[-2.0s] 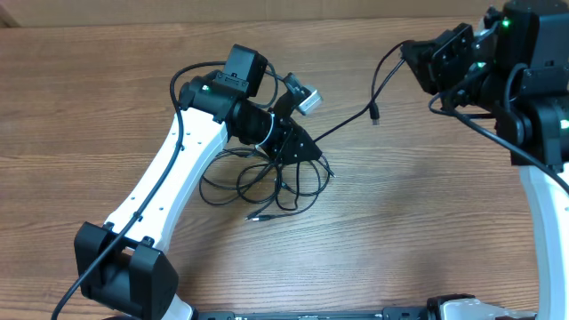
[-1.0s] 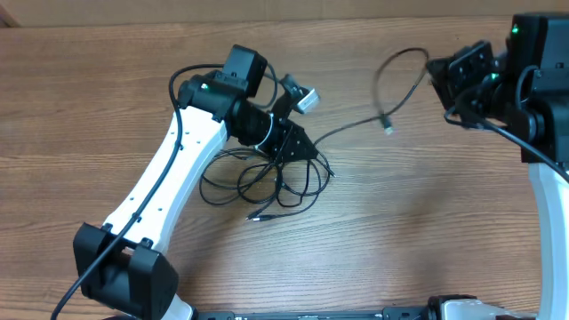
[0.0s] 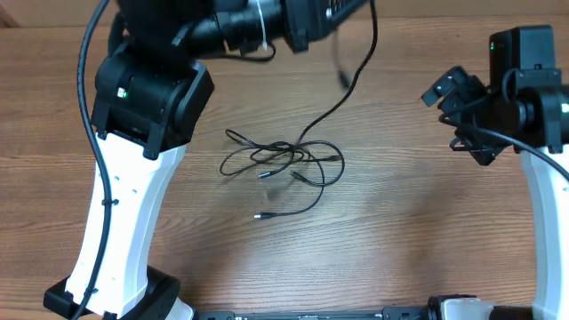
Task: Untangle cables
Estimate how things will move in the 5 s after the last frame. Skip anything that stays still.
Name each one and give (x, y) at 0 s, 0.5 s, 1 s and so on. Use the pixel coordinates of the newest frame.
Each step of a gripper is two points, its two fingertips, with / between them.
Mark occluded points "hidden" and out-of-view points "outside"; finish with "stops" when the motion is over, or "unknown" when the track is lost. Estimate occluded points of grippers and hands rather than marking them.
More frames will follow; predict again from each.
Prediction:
black USB cable: (331, 87) (342, 49) (265, 37) (280, 27) (212, 43) (143, 59) (99, 68) (92, 64) (88, 62) stops
thin black cable with black plugs: (286, 162) (290, 173) stops
robot's left gripper: outside outside outside outside outside (4, 41)/(41, 21) (40, 68)/(63, 54) (122, 73)/(153, 65) (121, 82)/(158, 83) (124, 95)/(126, 95) (111, 62)/(111, 62)
robot's right gripper: (428, 101)/(465, 140) (415, 110)/(456, 144) (415, 109)/(456, 142) (405, 126)/(445, 156) (402, 129)/(441, 159) (404, 144)/(444, 174) stops

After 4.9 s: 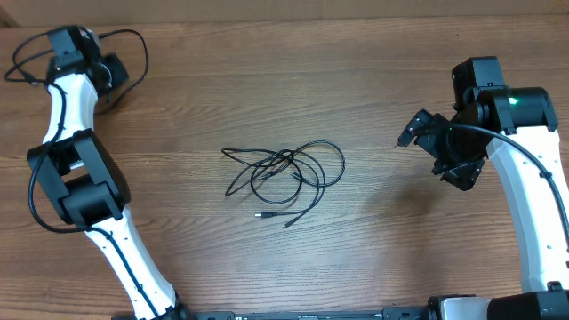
black USB cable: (84, 62) (84, 62) (82, 62) (78, 65) (76, 68) (80, 70) (81, 74) (80, 74) (105, 62) (111, 59) (111, 59)
robot's left gripper: (117, 73)/(117, 73) (96, 69)/(113, 60) (124, 85)/(149, 83) (129, 92)/(129, 92) (119, 58)/(119, 58) (81, 72)/(112, 57) (54, 130)/(84, 106) (88, 120)/(93, 114) (124, 87)/(128, 81) (102, 96)/(110, 79) (108, 101)/(129, 63)
robot's right gripper: (404, 147)/(445, 176) (404, 147)/(445, 177) (404, 149)/(445, 178) (404, 149)/(445, 179) (404, 150)/(445, 180) (404, 149)/(445, 178) (404, 146)/(446, 173) (404, 146)/(446, 173) (404, 147)/(446, 174) (404, 149)/(446, 175) (396, 141)/(437, 167)

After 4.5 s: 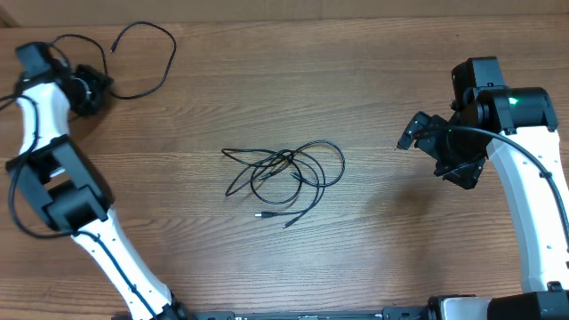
black cable with silver plugs: (277, 176) (277, 176) (277, 176) (277, 176) (278, 174) (292, 154) (314, 122) (335, 91) (298, 99) (246, 118) (219, 130)
thin black cable with black plugs: (290, 173) (290, 173) (290, 173) (290, 173) (288, 177) (296, 165) (312, 142) (328, 118) (286, 121) (231, 130) (207, 139)
robot's left gripper: (102, 96)/(110, 79) (108, 101)/(129, 63) (195, 129)/(234, 113) (209, 165)/(246, 146) (242, 167)/(242, 167) (269, 115)/(269, 115) (330, 91)/(330, 91) (360, 47)/(361, 47) (288, 23)/(288, 23) (216, 44)/(216, 43) (245, 63)/(245, 63)
robot's right gripper: (404, 149)/(446, 175) (396, 141)/(437, 167) (368, 148)/(409, 167) (347, 156)/(389, 169) (342, 158)/(384, 170) (340, 152)/(381, 163) (318, 142)/(357, 152) (337, 129)/(379, 144) (352, 142)/(392, 160) (376, 139)/(412, 159) (306, 126)/(333, 140)

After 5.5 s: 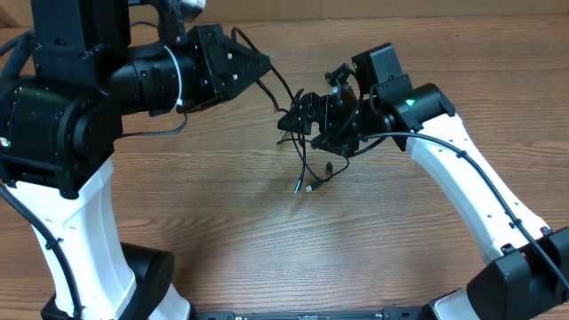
black cable with silver plugs: (289, 111) (286, 78) (276, 114) (267, 143) (262, 155) (249, 159) (242, 163) (242, 168) (242, 166) (242, 158) (274, 111)
thin black cable with black plugs: (309, 142) (276, 111) (279, 148) (278, 173) (269, 171) (261, 171) (255, 171) (254, 171) (254, 171) (253, 170) (286, 149)
robot's left gripper: (268, 64)/(268, 64) (301, 52)/(301, 52) (268, 60)/(268, 60) (245, 64)/(245, 64) (272, 90)/(272, 90) (256, 92)/(257, 92) (257, 94)/(258, 94) (266, 120)/(266, 120) (249, 115)/(249, 115) (255, 86)/(255, 86) (279, 53)/(280, 53)
robot's right gripper: (285, 128)/(315, 143) (313, 139)/(336, 150) (357, 149)/(377, 158) (307, 143)/(343, 156) (314, 146)/(352, 156) (357, 139)/(394, 157) (355, 128)/(391, 145) stops

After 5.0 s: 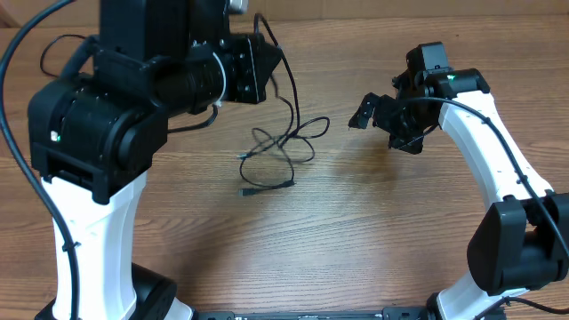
black cable with silver plugs: (274, 111) (264, 92) (245, 96) (241, 109) (259, 99) (253, 132) (255, 148) (270, 131) (287, 104) (276, 83) (265, 72)
thin black cable with black plugs: (286, 149) (279, 131) (258, 142) (238, 179) (241, 186) (237, 189) (236, 189) (236, 186) (239, 176) (235, 170) (230, 162)
robot's left gripper: (279, 53)/(280, 53) outside outside (253, 35)/(253, 35) (257, 39)/(257, 39) (244, 79)/(244, 79) (270, 89)/(270, 89) (282, 78)/(282, 78) (297, 6)/(297, 6) outside outside

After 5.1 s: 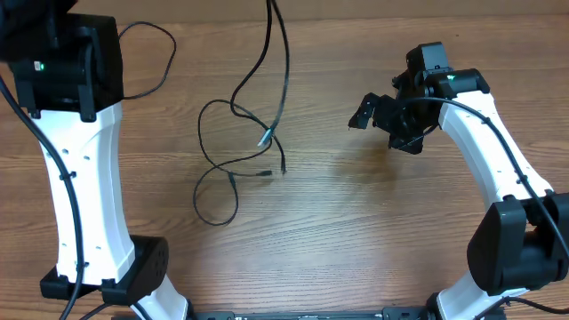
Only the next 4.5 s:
black cable with silver plugs: (265, 71) (265, 78) (260, 88) (244, 108) (261, 98) (269, 53) (280, 102) (231, 90) (237, 98) (280, 120)
robot's left gripper: outside outside outside (233, 23)/(234, 22) (271, 12)/(272, 12) outside (257, 7)/(257, 7) (217, 6)/(217, 6) (227, 40)/(227, 40) (288, 68)/(289, 68)
robot's right gripper: (354, 126)/(391, 143) (354, 126)/(391, 143) (354, 126)/(391, 143) (354, 126)/(391, 143) (354, 126)/(391, 143) (354, 126)/(391, 143) (354, 124)/(390, 142) (347, 150)/(382, 172) (347, 153)/(365, 132) (357, 147)/(372, 117)

